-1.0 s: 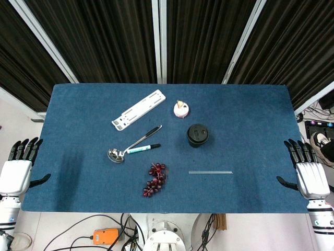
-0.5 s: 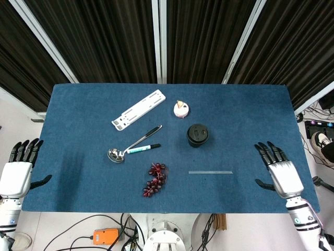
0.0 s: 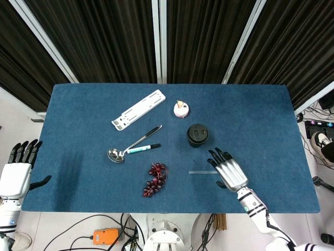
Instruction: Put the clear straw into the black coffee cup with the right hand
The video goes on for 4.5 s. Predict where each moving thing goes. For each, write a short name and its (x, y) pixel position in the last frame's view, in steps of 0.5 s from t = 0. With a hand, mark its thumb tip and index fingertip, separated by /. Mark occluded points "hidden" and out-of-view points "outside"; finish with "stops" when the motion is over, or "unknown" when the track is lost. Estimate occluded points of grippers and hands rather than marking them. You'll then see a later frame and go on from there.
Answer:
clear straw: (210, 173) (210, 173) (210, 172) (209, 168) (209, 154) (206, 129) (202, 129) (200, 129) (203, 129) (205, 129)
right robot hand: (216, 182)/(208, 159) (206, 176)/(199, 162) (205, 174)/(198, 164) (205, 172)/(198, 163) (204, 158)/(202, 151) (201, 133)/(201, 122) (198, 133)/(196, 123) (198, 133)/(196, 122) (202, 131)/(201, 117) (205, 131)/(203, 110)

